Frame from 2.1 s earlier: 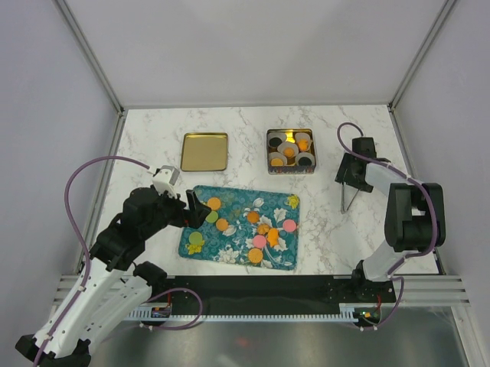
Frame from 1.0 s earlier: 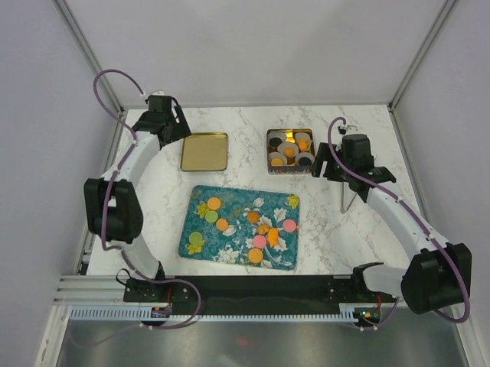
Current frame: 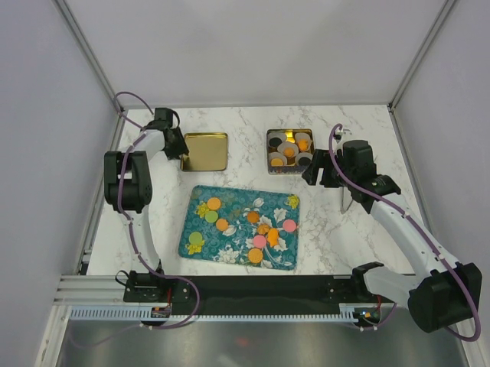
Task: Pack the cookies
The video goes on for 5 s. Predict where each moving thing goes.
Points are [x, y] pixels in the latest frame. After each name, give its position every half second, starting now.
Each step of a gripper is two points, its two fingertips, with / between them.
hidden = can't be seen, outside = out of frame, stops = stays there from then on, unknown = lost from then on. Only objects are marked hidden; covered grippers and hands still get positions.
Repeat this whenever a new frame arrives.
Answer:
Santa tin lid with gold inside: [204, 151] [205, 147] [210, 132] [239, 143] [252, 145] [255, 142] [258, 139] stops
robot's left gripper: [179, 158]/[187, 154] [184, 156]/[184, 156] [186, 142]/[186, 142] [217, 156]/[217, 156] [231, 159]/[231, 159] [234, 159]/[236, 158] [226, 154]/[247, 160] [243, 167]/[262, 187] [246, 143]/[263, 159] [250, 137]/[264, 150] [258, 140]/[262, 144]
robot's right gripper: [303, 175]/[322, 176] [301, 176]/[320, 177] [289, 166]/[307, 167] [275, 155]/[292, 157] [265, 151]/[278, 154] [269, 149]/[271, 150] [267, 136]/[269, 137] stops

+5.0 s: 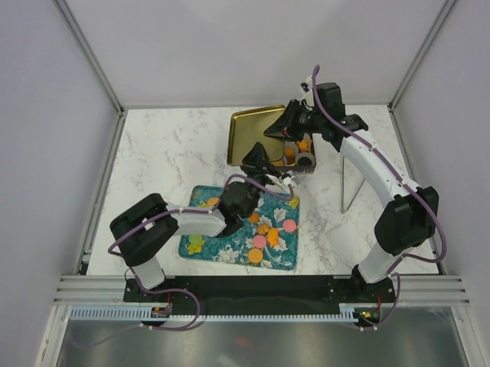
Santa tin lid with gold inside: [256, 135] [264, 132] [271, 130] [282, 137] [290, 130] [293, 128] [295, 135] [295, 137] [295, 140] [294, 144] [294, 145]
robot's left gripper: [259, 141]/[262, 144] [261, 142]/[263, 144] [273, 140]/[275, 142] [279, 134]/[280, 134] [285, 127]/[285, 126] [290, 124]/[290, 123] [292, 131]/[292, 129] [291, 133]/[292, 132] [291, 136]/[291, 135] [290, 141]/[290, 139] [287, 142]/[288, 138]
robot's right gripper: [266, 133]/[268, 135] [266, 127]/[282, 134] [307, 94]/[329, 104] [309, 115]/[329, 124] [307, 117]/[324, 126] [307, 119]/[322, 129] [305, 126]/[320, 137] [304, 133]/[319, 143] [303, 135]/[316, 146] [303, 138]/[315, 148] [303, 140]/[314, 149]

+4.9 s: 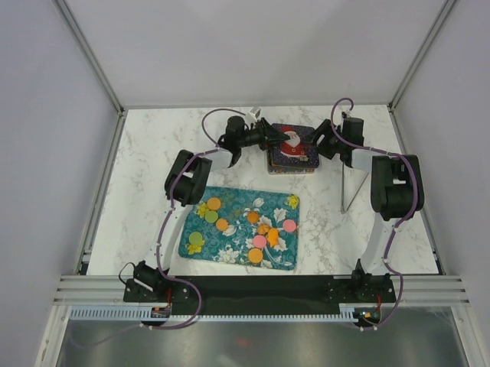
Santa tin lid with gold inside: [294, 145] [291, 147] [287, 146] [282, 146] [280, 146] [278, 145] [276, 144] stops
square cookie tin: [290, 151] [289, 151] [286, 151] [282, 151] [280, 151] [277, 151] [275, 151] stops
robot's left gripper: [287, 142]/[289, 138] [281, 143]/[283, 138] [277, 144]/[280, 138] [272, 145]/[276, 139] [270, 145]/[276, 139] [268, 144]/[275, 137] [266, 141]/[274, 135] [263, 140]/[271, 135] [254, 141]/[262, 136] [250, 139]/[257, 134] [242, 143]/[251, 136]
robot's right gripper: [303, 140]/[314, 149] [303, 140]/[314, 149] [303, 141]/[313, 150] [301, 142]/[311, 150] [295, 141]/[306, 149] [291, 142]/[301, 149] [290, 143]/[300, 150] [288, 143]/[298, 150] [287, 144]/[297, 150] stops

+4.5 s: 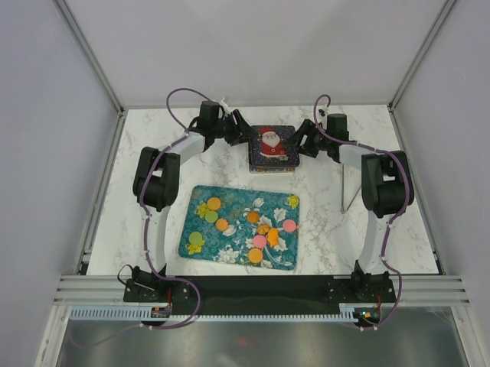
Santa tin lid with gold inside: [274, 146] [273, 146] [272, 146] [270, 145] [271, 146] [272, 148] [274, 151] [276, 153] [277, 154] stops
square cookie tin: [272, 151] [271, 151] [270, 150] [270, 150] [270, 150] [271, 152] [274, 155] [276, 157] [277, 157] stops
robot's left gripper: [249, 139]/[257, 134] [242, 143]/[250, 136] [243, 145]/[252, 139] [245, 153]/[255, 147] [246, 154]/[256, 148] [247, 159]/[257, 153] [252, 164]/[262, 158] [255, 166]/[264, 159] [256, 168]/[266, 161] [258, 171]/[267, 165] [258, 172]/[266, 167]

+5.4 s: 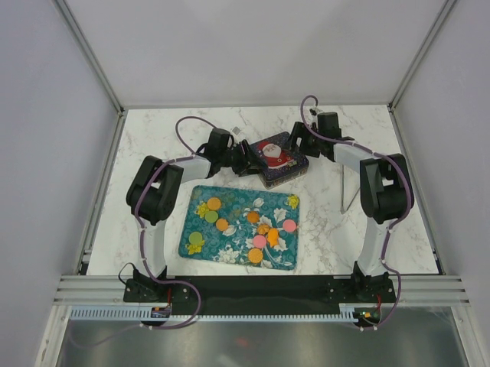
Santa tin lid with gold inside: [279, 156] [279, 156] [273, 152] [268, 152] stops
square cookie tin: [279, 160] [279, 160] [273, 156] [268, 156] stops
robot's left gripper: [259, 171]/[266, 166] [258, 168]/[268, 162] [251, 154]/[260, 148] [245, 152]/[257, 145] [242, 150]/[255, 142] [234, 159]/[248, 151] [232, 168]/[246, 159] [232, 168]/[246, 159] [233, 168]/[246, 160] [233, 168]/[246, 160] [241, 163]/[244, 160]
robot's right gripper: [282, 148]/[298, 152] [285, 149]/[300, 155] [281, 154]/[295, 161] [277, 158]/[291, 165] [279, 159]/[292, 167] [281, 150]/[295, 159] [281, 146]/[295, 155] [281, 146]/[294, 154] [281, 144]/[294, 152] stops

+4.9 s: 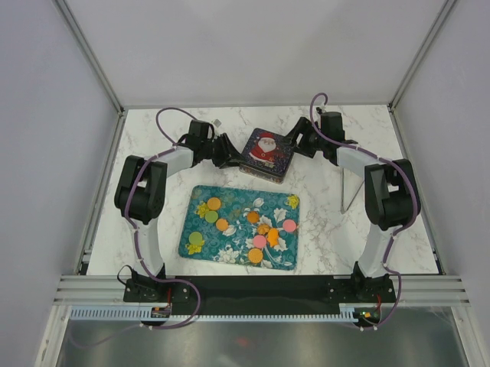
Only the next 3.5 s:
Santa tin lid with gold inside: [268, 151] [271, 153] [271, 153] [274, 152] [283, 153] stops
square cookie tin: [267, 156] [270, 157] [270, 157] [273, 156] [282, 157] stops
robot's left gripper: [239, 164]/[244, 161] [242, 163]/[245, 160] [241, 165]/[246, 161] [245, 165]/[248, 162] [260, 179]/[263, 176] [258, 189]/[264, 186] [247, 153]/[256, 150] [215, 180]/[227, 182]
robot's right gripper: [281, 142]/[293, 149] [278, 140]/[291, 147] [265, 148]/[278, 153] [265, 146]/[279, 151] [265, 140]/[280, 145] [263, 138]/[278, 142] [282, 120]/[302, 124] [316, 159]/[339, 163]

